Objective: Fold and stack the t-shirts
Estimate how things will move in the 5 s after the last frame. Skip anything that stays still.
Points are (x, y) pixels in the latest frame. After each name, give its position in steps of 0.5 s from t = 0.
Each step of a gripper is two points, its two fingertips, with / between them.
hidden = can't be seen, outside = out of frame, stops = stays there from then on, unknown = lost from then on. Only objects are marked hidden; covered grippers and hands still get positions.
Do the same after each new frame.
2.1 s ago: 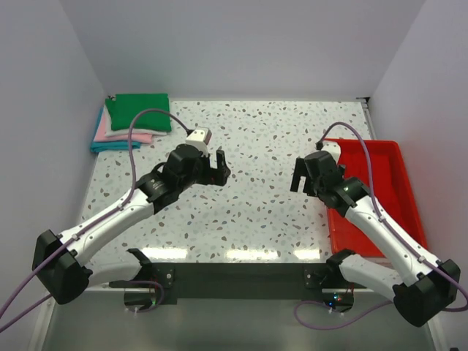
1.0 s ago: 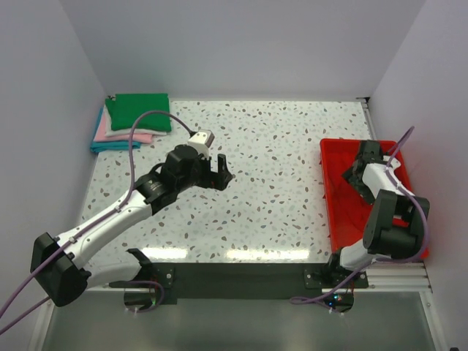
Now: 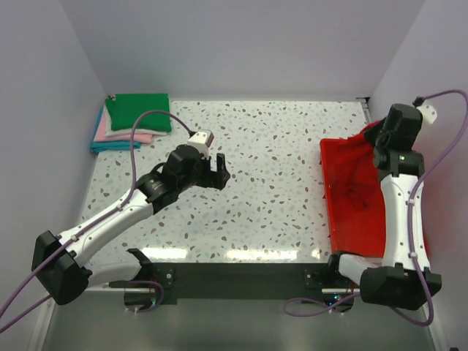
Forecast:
red t-shirt: (361, 181) (280, 135) (228, 150) (228, 171) (224, 171) (223, 172) (223, 174) (225, 178) stops
robot's left gripper: (206, 170)/(229, 175) (183, 150)/(207, 150) (177, 161)/(200, 157) (167, 193)/(187, 184) (166, 195)/(184, 184) (164, 198)/(182, 187) (163, 198)/(180, 186) (163, 197)/(180, 186) (173, 184)/(184, 175) (172, 187)/(182, 179) (175, 186)/(180, 182)
robot's right gripper: (373, 130)/(373, 130) (269, 80)/(269, 80) (273, 128)/(288, 133) (269, 174)/(286, 177) (248, 178)/(264, 179) (248, 173)/(250, 174) (267, 161)/(267, 161) (296, 170)/(296, 170) (295, 192)/(295, 192) stops

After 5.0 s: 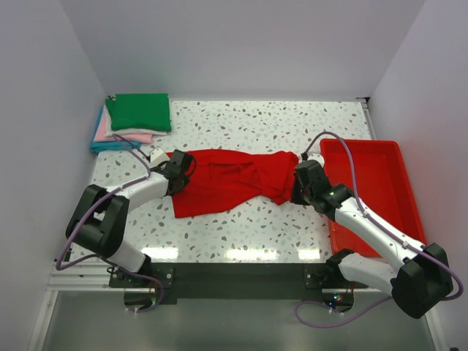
red t-shirt: (225, 179) (225, 179) (227, 174) (232, 162) (220, 155) (217, 162) (222, 69) (238, 135) (236, 153) (235, 156) (236, 157)
robot's left gripper: (175, 186)/(180, 182) (178, 185)/(179, 184) (175, 175)/(175, 175) (141, 139)/(141, 139) (103, 105)/(103, 105) (161, 81)/(161, 81) (115, 13)/(115, 13) (153, 157)/(153, 157) (149, 190)/(149, 190) (142, 200)/(145, 196) (144, 200)/(148, 196)
robot's right gripper: (293, 195)/(293, 195) (292, 196)/(292, 196) (293, 191)/(293, 191) (308, 152)/(308, 152) (338, 101)/(338, 101) (278, 93)/(278, 93) (321, 28)/(321, 28) (287, 183)/(287, 183) (277, 214)/(277, 214) (253, 221)/(254, 221) (268, 220)/(269, 220)

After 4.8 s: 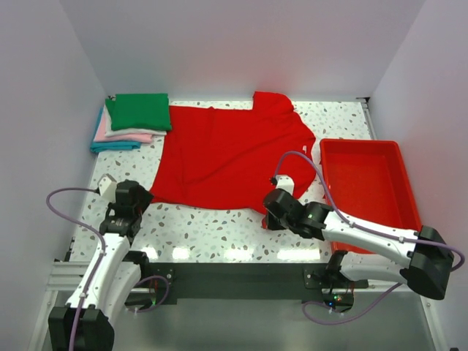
red t-shirt: (235, 157) (236, 158) (236, 158) (237, 158) (237, 157) (236, 160) (235, 164) stops
robot's left gripper: (138, 203)/(146, 192) (144, 196)/(151, 190) (148, 198)/(153, 192) (154, 196)/(155, 194) (152, 187)/(152, 187) (149, 208)/(149, 208) (147, 214)/(147, 214) (146, 212)/(146, 212) (149, 209)/(149, 209) (150, 207)/(150, 207) (148, 202)/(148, 202)
robot's right gripper: (266, 220)/(267, 220) (272, 224)/(273, 223) (273, 225)/(274, 224) (274, 226)/(275, 226) (275, 227)/(276, 227) (276, 227)/(277, 227) (269, 235)/(271, 234) (265, 230)/(281, 228) (293, 216)/(310, 220) (292, 226)/(293, 226) (284, 230)/(284, 230)

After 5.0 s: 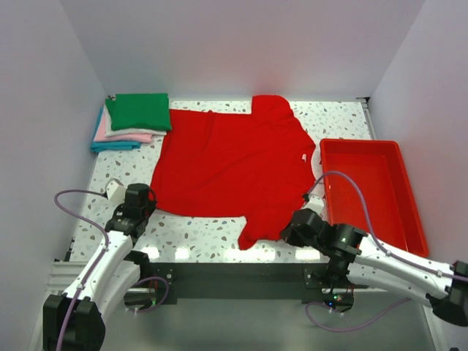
red t-shirt: (235, 167) (236, 171) (235, 173) (235, 169) (235, 159) (235, 154) (235, 154) (235, 154) (235, 154) (235, 155) (231, 171)
robot's left gripper: (148, 202)/(148, 202) (147, 201)/(147, 201) (140, 203)/(140, 203) (148, 188)/(148, 188) (151, 165)/(151, 165) (156, 152)/(156, 152) (148, 154)/(158, 141) (150, 188)/(157, 175) (152, 180)/(158, 170) (151, 181)/(151, 181) (133, 195)/(133, 195)
robot's right gripper: (281, 235)/(281, 235) (279, 241)/(279, 241) (291, 241)/(291, 241) (287, 199)/(287, 199) (291, 171)/(291, 171) (300, 167)/(300, 167) (292, 161)/(306, 166) (291, 190)/(304, 195) (297, 199)/(309, 205) (302, 198)/(302, 198) (305, 209)/(305, 209)

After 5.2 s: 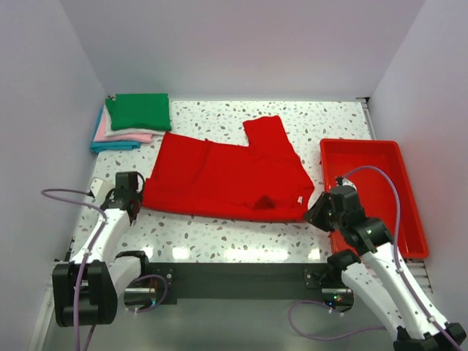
robot's left gripper: (131, 203)/(133, 200) (136, 200)/(142, 189) (201, 191)/(211, 190) (230, 199)/(240, 202) (231, 198)/(241, 201) (230, 198)/(241, 201) (230, 200)/(241, 203) (238, 202)/(248, 206) (242, 206)/(251, 212) (248, 203)/(257, 208) (254, 201)/(255, 202)
robot's right gripper: (304, 216)/(308, 218) (292, 217)/(301, 219) (283, 213)/(291, 214) (284, 214)/(292, 216) (288, 216)/(291, 216) (290, 209)/(290, 209) (291, 204)/(291, 204) (289, 205)/(291, 206) stops

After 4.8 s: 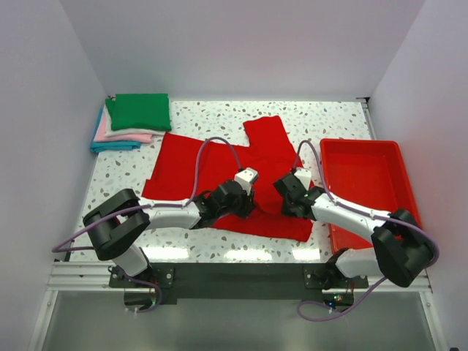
robot's left gripper: (251, 203)/(255, 206) (257, 190)/(258, 190) (251, 173)/(251, 173) (251, 170)/(252, 170) (245, 167)/(250, 168) (230, 156)/(241, 157) (213, 165)/(224, 165) (208, 171)/(219, 170) (191, 182)/(202, 179) (164, 192)/(181, 182) (143, 212)/(157, 196)
robot's right gripper: (288, 210)/(290, 210) (288, 203)/(293, 204) (287, 196)/(295, 197) (281, 198)/(288, 198) (285, 206)/(292, 207) (269, 196)/(277, 195) (270, 198)/(274, 198) (269, 191)/(269, 191) (278, 175)/(278, 175) (277, 166)/(289, 168) (279, 195)/(295, 197)

